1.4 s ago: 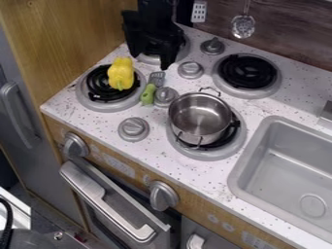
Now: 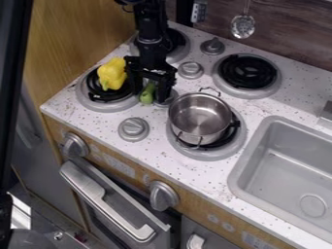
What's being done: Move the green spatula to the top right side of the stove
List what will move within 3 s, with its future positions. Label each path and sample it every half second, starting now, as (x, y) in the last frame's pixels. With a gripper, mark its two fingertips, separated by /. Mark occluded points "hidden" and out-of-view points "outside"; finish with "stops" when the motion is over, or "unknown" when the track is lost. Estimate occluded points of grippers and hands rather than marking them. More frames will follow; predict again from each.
green-handled spatula: (153, 88) (150, 92) (157, 79) (221, 54) (248, 73) (250, 78) (251, 81)
black robot gripper: (136, 94)/(161, 102) (134, 104)/(152, 110) (144, 95)/(156, 100) (204, 66)/(218, 73) (230, 87)/(243, 94) (232, 91)/(246, 99) (232, 93)/(247, 102)

